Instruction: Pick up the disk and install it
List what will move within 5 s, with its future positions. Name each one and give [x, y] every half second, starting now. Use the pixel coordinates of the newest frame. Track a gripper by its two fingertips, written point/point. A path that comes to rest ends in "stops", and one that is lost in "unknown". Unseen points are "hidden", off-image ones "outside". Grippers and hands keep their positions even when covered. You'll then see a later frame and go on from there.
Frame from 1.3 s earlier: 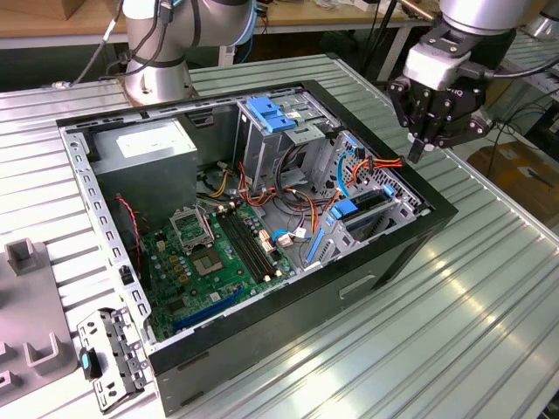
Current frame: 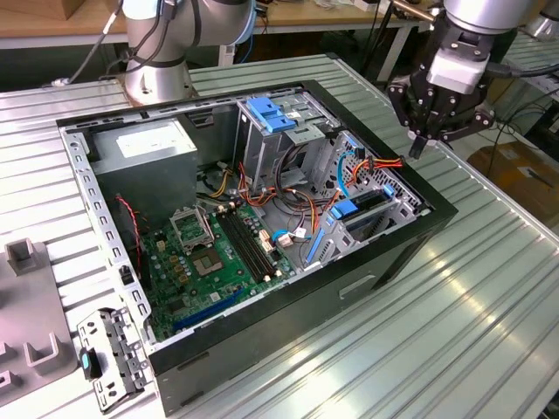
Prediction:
gripper: [417, 150]/[417, 150] [415, 148]/[416, 148] [413, 148]/[413, 148] [416, 147]/[417, 147] [412, 147]/[417, 148] [409, 147]/[415, 148] [404, 148]/[414, 149] [397, 152]/[412, 154] [395, 155]/[410, 158] [395, 155]/[410, 158] [402, 156]/[406, 157]

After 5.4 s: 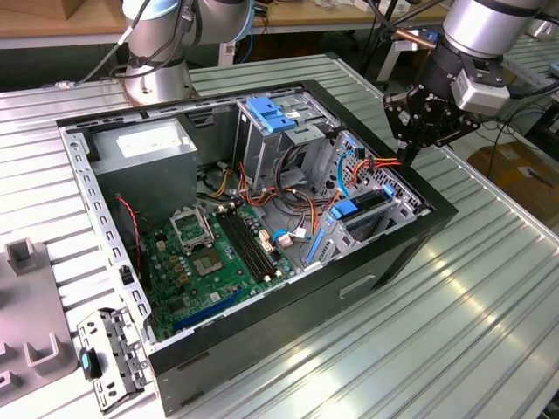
gripper: [402, 155]/[406, 156] [402, 155]/[407, 156] [401, 155]/[405, 156] [400, 156]/[404, 157] [397, 157]/[402, 158] [396, 158]/[401, 159] [397, 158]/[401, 160] [394, 160]/[398, 161] stops

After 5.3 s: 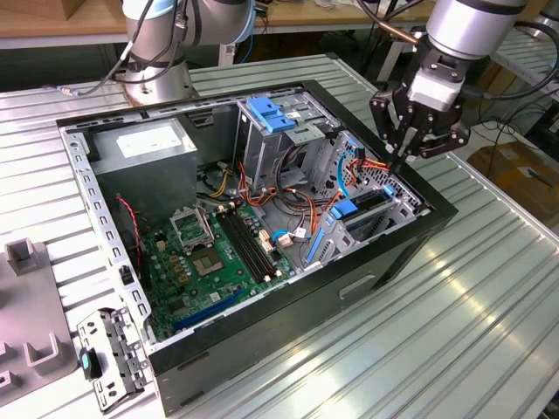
multicoloured SATA power cable: [370, 166] [369, 166] [368, 167] [367, 167] [367, 168] [366, 168] [365, 170] [363, 172] [361, 174] stops
gripper: [393, 162]/[398, 164] [390, 164]/[395, 166] [391, 165]/[395, 167] [391, 166]/[395, 169] [391, 167]/[395, 170] [390, 167]/[393, 170] [385, 171]/[389, 174] [381, 175]/[384, 178] [378, 178]/[381, 181] stops

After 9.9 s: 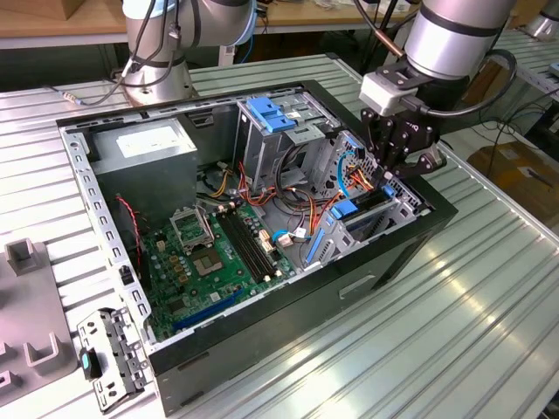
gripper: [381, 181]/[381, 181] [377, 182]/[378, 183] [372, 185]/[372, 185] [366, 187]/[366, 188] [364, 187]/[364, 187] [367, 181]/[367, 181] [369, 176]/[369, 177] [366, 171]/[366, 171] [364, 160]/[364, 160] [364, 158]/[364, 158] [361, 155]/[361, 156]

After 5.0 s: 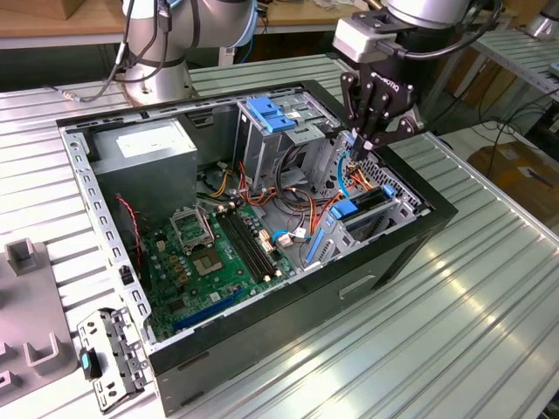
gripper: [361, 155]/[361, 156] [358, 154]/[358, 154] [359, 152]/[359, 152] [363, 150]/[364, 150] [362, 144]/[362, 145] [359, 141]/[359, 142] [361, 145]/[367, 151] stops

